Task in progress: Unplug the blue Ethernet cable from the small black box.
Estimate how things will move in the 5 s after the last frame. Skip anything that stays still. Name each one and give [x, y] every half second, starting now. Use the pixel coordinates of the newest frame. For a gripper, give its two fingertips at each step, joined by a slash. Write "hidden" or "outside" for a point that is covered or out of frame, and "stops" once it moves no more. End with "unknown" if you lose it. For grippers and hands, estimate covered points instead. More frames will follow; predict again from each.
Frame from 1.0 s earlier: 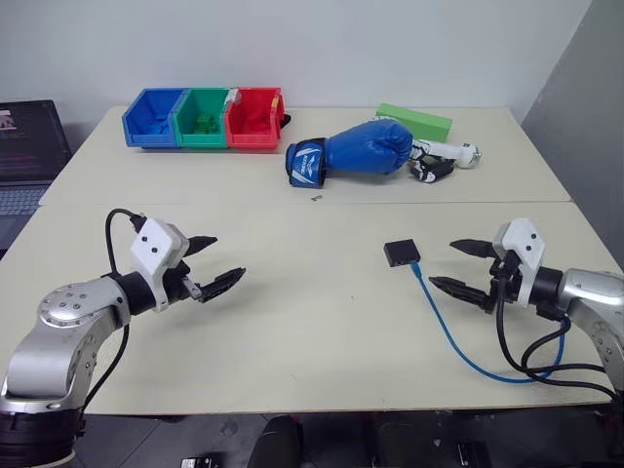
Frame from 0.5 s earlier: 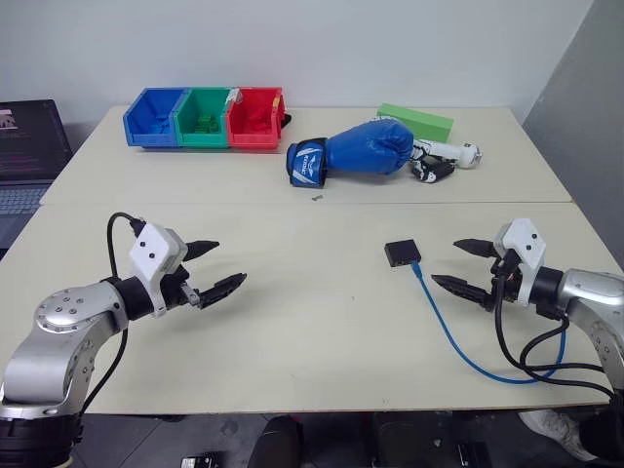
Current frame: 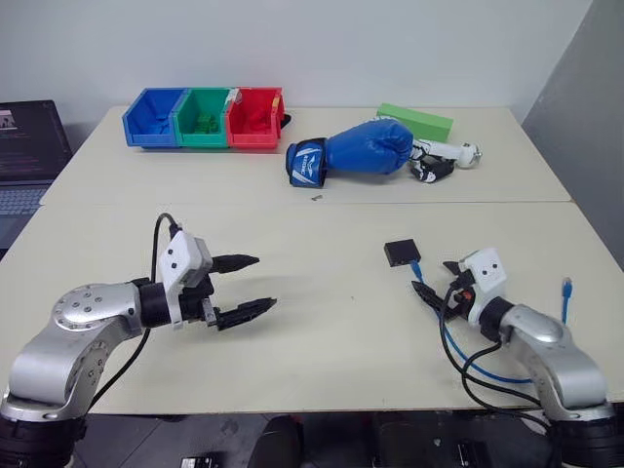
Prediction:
small black box: [402, 253] [402, 253] [388, 253] [332, 263] [320, 284] [314, 282] [304, 284] [307, 296] stops
blue Ethernet cable: [493, 334] [493, 334] [489, 327] [470, 296] [461, 295] [455, 291] [449, 292] [449, 299] stops
left gripper: [259, 259]/[277, 300] [275, 266]/[288, 311] [281, 271]/[292, 311] [298, 272]/[305, 297] [308, 275]/[313, 291] [315, 282]/[320, 291] [307, 284]/[311, 292] [311, 296]/[313, 307] stops
right gripper: [443, 262]/[411, 282] [430, 265]/[401, 276] [406, 263]/[400, 267] [358, 250]/[357, 257] [344, 260]/[345, 270] [337, 257]/[339, 267] [340, 268]/[350, 295] [337, 253]/[336, 284] [332, 265]/[331, 290] [328, 277]/[326, 295] [332, 287]/[330, 294]

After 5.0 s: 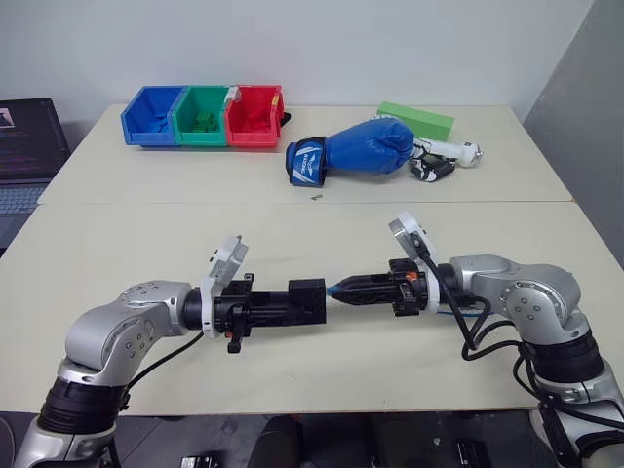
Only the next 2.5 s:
small black box: [307, 301] [291, 293] [281, 273] [237, 221] [204, 228] [202, 229]
blue Ethernet cable: [449, 299] [466, 297] [487, 281] stops
left gripper: [311, 301]/[313, 312] [294, 294]/[296, 305] [284, 274]/[287, 284] [237, 222]/[244, 228] [201, 227]/[208, 231] [176, 255]/[212, 263]
right gripper: [332, 287]/[330, 294] [367, 271]/[365, 276] [406, 223]/[400, 228] [387, 215]/[371, 248] [361, 234]/[351, 274] [366, 239]/[356, 279]

